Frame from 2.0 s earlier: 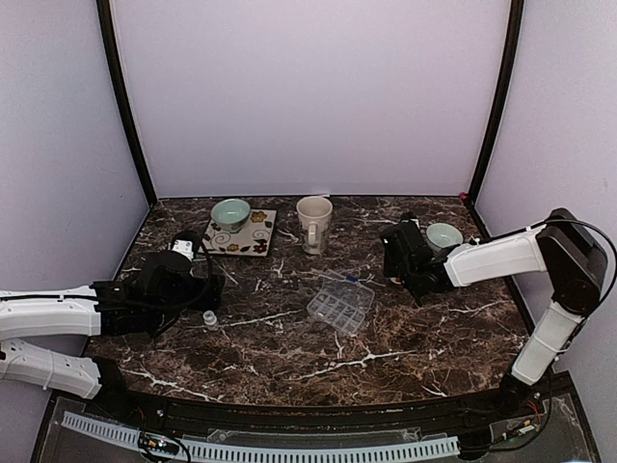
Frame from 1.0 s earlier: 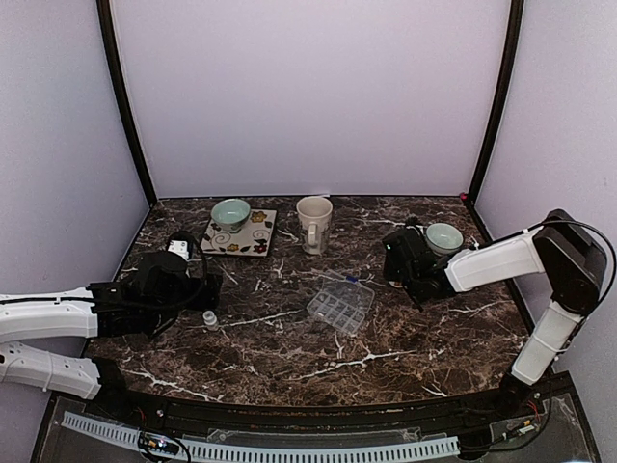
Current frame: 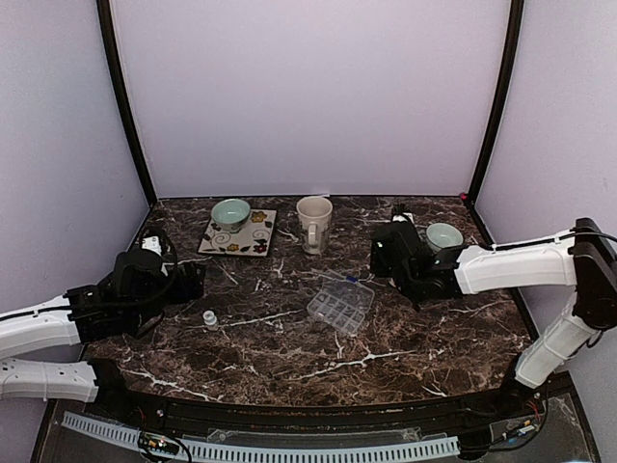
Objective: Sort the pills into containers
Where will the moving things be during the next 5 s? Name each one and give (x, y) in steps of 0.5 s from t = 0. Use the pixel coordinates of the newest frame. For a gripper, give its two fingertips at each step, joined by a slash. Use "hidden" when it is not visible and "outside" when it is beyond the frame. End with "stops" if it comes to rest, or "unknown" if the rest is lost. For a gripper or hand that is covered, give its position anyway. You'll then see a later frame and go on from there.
robot's left gripper: (171, 273)/(203, 267) (157, 285)/(186, 272) (150, 301)/(173, 286) (148, 309)/(169, 293) (148, 310)/(169, 294) stops
robot's right gripper: (377, 246)/(407, 247) (274, 240)/(301, 231) (222, 291)/(244, 278) (206, 300)/(227, 287) (200, 312)/(220, 298) (200, 320)/(219, 307) (199, 322)/(217, 310) (204, 324)/(218, 315) stops

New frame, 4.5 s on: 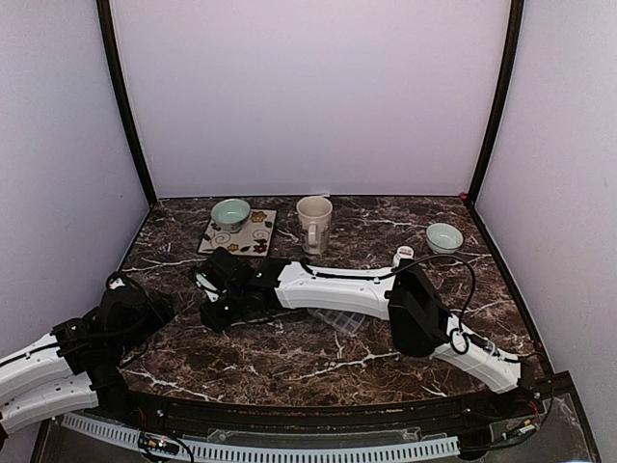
small white pill bottle: hidden hidden (210, 321) (216, 323) (248, 280) (279, 260) (293, 252) (300, 245) stops
robot's left gripper: (150, 314)/(170, 298) (149, 314)/(170, 298) (151, 315)/(172, 298) (153, 315)/(174, 299) (188, 287)/(205, 279) (240, 254)/(246, 254) (269, 249)/(269, 250) (281, 248)/(279, 250) (288, 249)/(287, 251) stops
robot's right gripper: (204, 323)/(216, 315) (204, 320)/(214, 313) (206, 319)/(212, 314) (210, 320)/(217, 315) (248, 269)/(255, 267) (285, 255)/(291, 256) (309, 245)/(312, 247) (311, 237)/(314, 240) (305, 243)/(308, 246) stops

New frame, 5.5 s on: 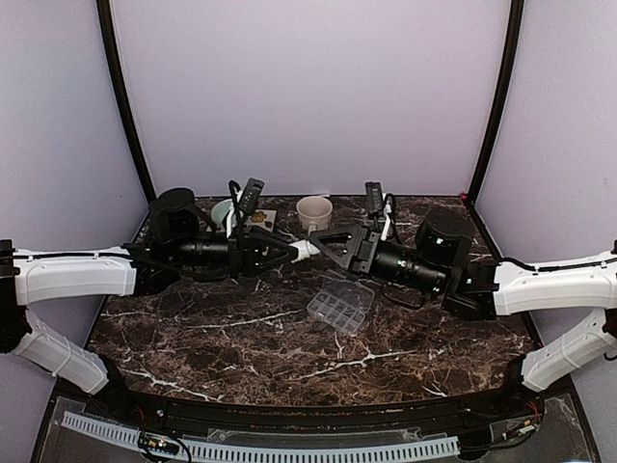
small white pill bottle: (303, 250) (301, 264) (299, 272) (297, 274) (295, 278) (293, 283) (293, 286) (289, 285) (286, 282) (288, 282) (291, 285)
robot's left gripper: (296, 248)/(296, 253) (294, 262)/(293, 268) (293, 270)/(291, 276) (295, 272)/(292, 278) (293, 276)/(290, 280) (290, 283)/(287, 287) (291, 289)/(288, 293) (296, 295)/(292, 303) (293, 290)/(289, 304) (291, 289)/(289, 305) (290, 286)/(288, 302)
robot's right gripper: (311, 237)/(318, 243) (314, 261)/(322, 264) (313, 269)/(319, 271) (310, 276)/(314, 277) (306, 278)/(311, 278) (303, 285)/(308, 284) (306, 287)/(310, 287) (299, 279)/(303, 279) (299, 276)/(303, 276) (301, 278)/(305, 278) (304, 282)/(308, 282)

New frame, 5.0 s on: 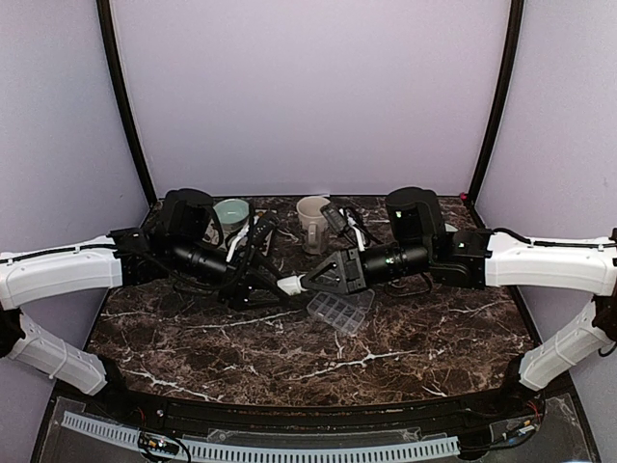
small white pill bottle: (291, 286) (292, 287) (291, 284) (288, 278) (296, 264) (293, 253) (290, 251) (290, 252) (290, 253) (289, 254) (288, 259)
robot's left gripper: (290, 285)/(288, 301) (290, 290)/(289, 297) (289, 287)/(288, 292) (284, 284)/(280, 285) (292, 270)/(288, 273) (287, 256)/(288, 261) (284, 254)/(285, 261) (284, 254)/(285, 261) (285, 255)/(286, 262) (285, 256)/(286, 263) (285, 261)/(284, 268)
robot's right gripper: (304, 283)/(308, 282) (303, 284)/(307, 283) (301, 281)/(305, 280) (296, 279)/(299, 271) (290, 282)/(298, 265) (312, 246)/(322, 242) (302, 241)/(313, 243) (295, 242)/(306, 245) (292, 240)/(301, 243) (294, 242)/(300, 244) (295, 250)/(299, 247)

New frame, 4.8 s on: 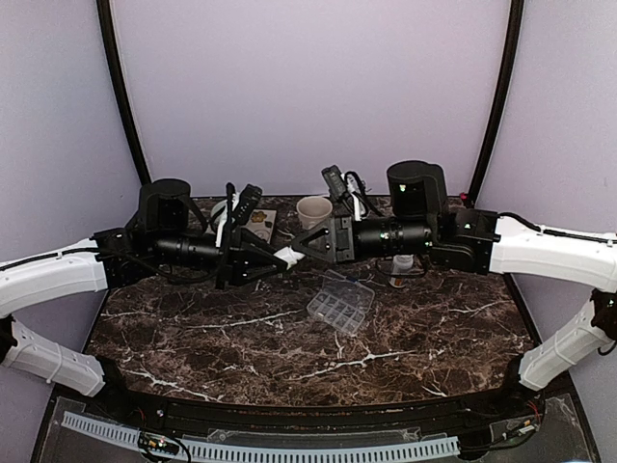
small white pill bottle: (288, 257) (287, 263) (287, 263) (288, 252) (290, 246) (289, 250) (292, 256) (294, 262) (297, 266) (297, 268) (294, 262)
robot's left gripper: (285, 259)/(285, 266) (286, 266)/(283, 271) (285, 268)/(282, 272) (283, 252)/(281, 259) (283, 250)/(284, 258) (285, 251)/(287, 259) (285, 252)/(286, 260) (290, 264)/(290, 272) (294, 271)/(292, 278) (291, 269)/(291, 277) (287, 260)/(289, 269)
robot's right gripper: (292, 246)/(298, 246) (298, 256)/(300, 249) (293, 266)/(299, 247) (304, 232)/(316, 227) (298, 229)/(311, 234) (294, 237)/(306, 242) (295, 244)/(300, 246) (303, 259)/(306, 255) (304, 266)/(311, 252) (306, 252)/(320, 242) (306, 245)/(320, 250)

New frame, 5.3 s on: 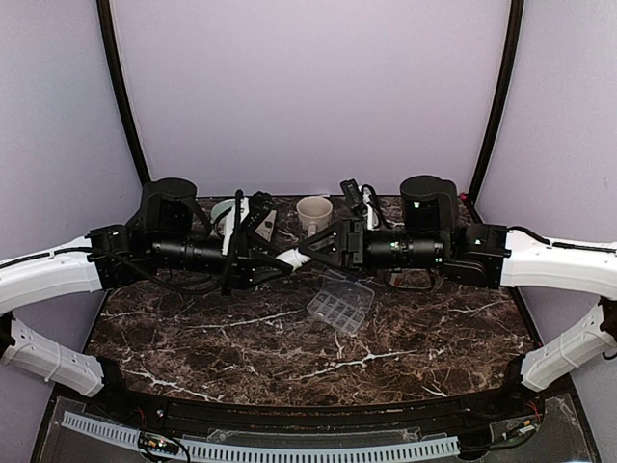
small white pill bottle: (293, 258) (295, 262) (296, 264) (299, 269) (302, 272) (304, 268) (304, 252) (305, 252) (305, 252) (305, 256) (302, 260)
robot's left gripper: (288, 259)/(290, 269) (291, 263)/(293, 272) (291, 263)/(292, 272) (297, 269)/(296, 277) (298, 273)/(295, 279) (301, 274)/(297, 280) (297, 252)/(298, 261) (299, 253)/(301, 263) (299, 252)/(302, 262) (300, 256)/(303, 266) (299, 258)/(301, 268)
robot's right gripper: (300, 247)/(314, 255) (297, 251)/(303, 255) (297, 251)/(302, 253) (304, 260)/(307, 254) (305, 262)/(307, 255) (308, 253)/(313, 237) (321, 223)/(334, 228) (315, 228)/(329, 239) (309, 242)/(324, 253) (308, 247)/(319, 255) (309, 251)/(315, 254)

